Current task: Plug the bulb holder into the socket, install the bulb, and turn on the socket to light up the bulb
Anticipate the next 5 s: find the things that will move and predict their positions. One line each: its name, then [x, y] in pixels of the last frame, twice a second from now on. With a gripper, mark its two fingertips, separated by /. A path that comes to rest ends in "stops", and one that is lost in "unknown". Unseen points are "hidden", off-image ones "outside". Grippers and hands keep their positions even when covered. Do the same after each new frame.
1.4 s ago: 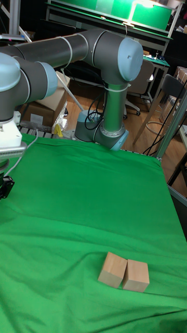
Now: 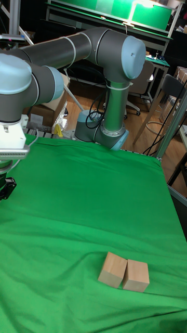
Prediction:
black two-finger gripper: outside outside outside outside outside outside [6, 210]/[0, 212] [9, 217]/[3, 220] [9, 221]/[4, 224] [6, 222]/[3, 225] [5, 224]/[2, 227]

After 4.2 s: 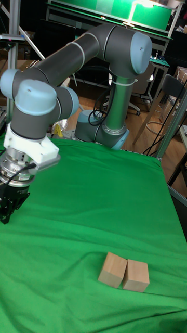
black two-finger gripper: [8, 220]/[4, 224] [5, 223]/[2, 226] [6, 224]/[4, 228] [10, 224]/[7, 228] [6, 224]/[5, 227] [3, 223]/[2, 227] [0, 222]/[0, 226] outside outside outside outside

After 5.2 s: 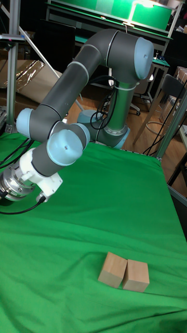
black two-finger gripper: outside outside outside [7, 204]/[5, 207] [8, 204]/[6, 207] [9, 204]/[7, 207] [3, 201]/[1, 205] outside outside outside outside

